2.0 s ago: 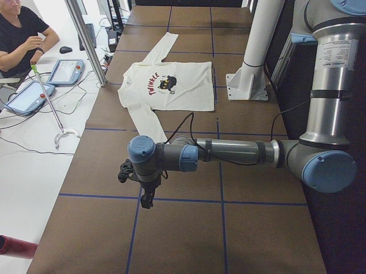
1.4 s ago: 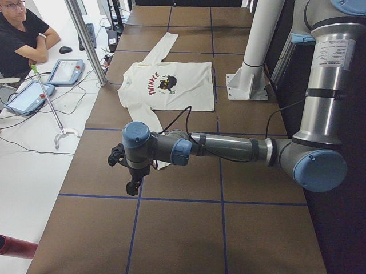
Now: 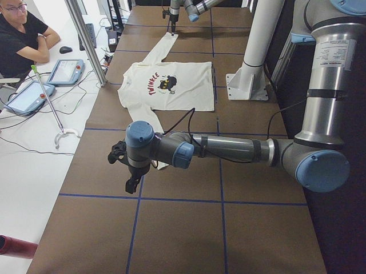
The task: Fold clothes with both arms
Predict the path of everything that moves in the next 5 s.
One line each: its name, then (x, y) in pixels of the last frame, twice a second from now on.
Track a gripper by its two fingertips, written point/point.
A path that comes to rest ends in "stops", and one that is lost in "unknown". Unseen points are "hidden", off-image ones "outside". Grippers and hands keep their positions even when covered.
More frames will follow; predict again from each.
robot's left gripper: (134, 190)/(145, 173) (134, 191)/(145, 173) (134, 192)/(145, 174) (134, 192)/(145, 174) (134, 192)/(145, 174) (135, 192)/(145, 174) (134, 191)/(145, 173) (135, 192)/(145, 174) (135, 193)/(146, 175) (135, 194)/(146, 175) (134, 199)/(145, 180)
robot's right gripper: (174, 36)/(174, 32) (174, 37)/(174, 33) (174, 37)/(174, 34) (173, 36)/(173, 36) (171, 35)/(171, 35) (165, 32)/(165, 32) (151, 36)/(151, 36) (150, 61)/(150, 61) (165, 81)/(165, 81) (166, 85)/(166, 85) (168, 92)/(168, 91)

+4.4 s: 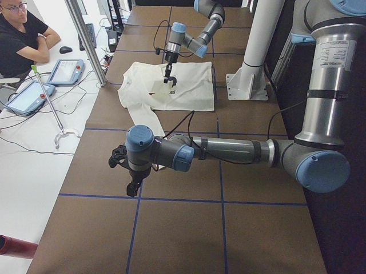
robot's left gripper: (135, 193)/(146, 175) (135, 197)/(145, 178) (132, 196)/(141, 177) (142, 184)/(145, 166) (167, 168)/(162, 153) (170, 166)/(165, 152) (168, 169)/(163, 155) (167, 172)/(164, 159) (166, 169)/(164, 161) (165, 167)/(164, 162) (165, 160)/(165, 159)
robot's right gripper: (165, 84)/(165, 84) (168, 91)/(167, 90) (168, 90)/(168, 87) (162, 67)/(164, 62) (162, 43)/(162, 38) (163, 36)/(163, 31) stops

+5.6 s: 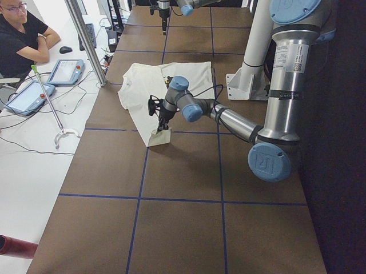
cream long-sleeve shirt: (162, 94) (164, 89) (165, 86) stops
robot's left gripper: (159, 130)/(159, 129) (150, 80)/(150, 80) (153, 46)/(153, 45) (159, 48)/(159, 48) (160, 52)/(160, 51) (165, 56)/(164, 50) (164, 62)/(162, 51) (165, 77)/(165, 67) (173, 80)/(175, 68) stops
robot's right gripper: (166, 36)/(166, 30) (170, 31)/(170, 26) (170, 31)/(171, 26) (170, 31)/(172, 26) (170, 31)/(172, 26) (170, 31)/(171, 26) (171, 33)/(172, 28) (182, 46)/(183, 41) (200, 58)/(201, 53) (211, 65)/(211, 60) (211, 66)/(212, 62)

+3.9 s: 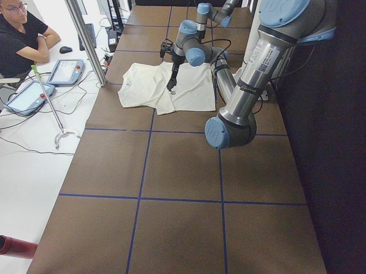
robot's left gripper: (172, 80)/(174, 69) (176, 78)/(178, 67) (176, 79)/(178, 67) (176, 80)/(178, 68) (176, 81)/(178, 70) (176, 82)/(178, 71) (187, 90)/(186, 79) (211, 100)/(207, 90) (214, 110)/(210, 102) (214, 111)/(210, 105) (214, 111)/(210, 106)
robot's right gripper: (198, 56)/(199, 52) (210, 64)/(211, 59) (211, 66)/(212, 62) (209, 65)/(210, 63) (208, 65)/(209, 64) (209, 64)/(209, 64) (208, 61)/(208, 61) (208, 58)/(208, 58) stops

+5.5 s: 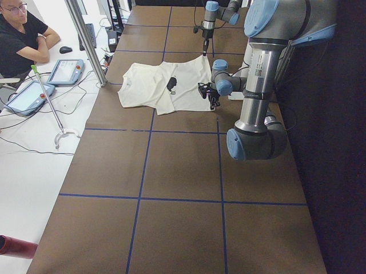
cream long-sleeve shirt: (168, 86) (168, 86) (168, 86) (168, 86) (168, 86) (168, 86) (168, 86) (168, 86) (172, 86) (179, 86) (185, 86)
robot's left gripper: (212, 110)/(211, 108) (212, 109)/(212, 109) (214, 109)/(214, 109) (215, 110)/(214, 107) (216, 111)/(212, 102) (216, 114)/(212, 105) (215, 112)/(212, 108) (214, 110)/(213, 110) (215, 106)/(215, 106) (227, 95)/(227, 94) (236, 91)/(236, 90)
robot's right gripper: (205, 57)/(205, 56) (205, 57)/(205, 56) (205, 55)/(205, 55) (205, 55)/(205, 55) (205, 55)/(205, 55) (205, 55)/(205, 55) (205, 55)/(205, 55) (205, 55)/(205, 55) (206, 53)/(206, 53) (216, 49)/(216, 49) (221, 49)/(221, 48)

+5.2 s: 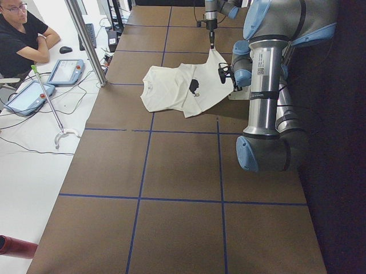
cream long-sleeve shirt: (188, 86) (179, 87) (171, 87) (167, 88) (166, 89) (166, 90) (166, 90) (166, 90) (166, 90) (167, 89) (168, 88)
robot's left gripper: (235, 91)/(235, 90) (205, 88)/(205, 88) (172, 94)/(172, 94) (153, 105)/(153, 105) (149, 113)/(149, 112) (149, 109)/(149, 109) (151, 109)/(149, 102) (154, 102)/(151, 90) (157, 96)/(154, 84) stops
robot's right gripper: (214, 49)/(214, 49) (185, 50)/(185, 50) (160, 52)/(160, 52) (150, 57)/(150, 56) (150, 58)/(150, 58) (151, 60)/(151, 60) (152, 61)/(153, 60) (163, 61)/(167, 58) (177, 66)/(181, 63) (180, 67)/(182, 65) (184, 64)/(184, 64)

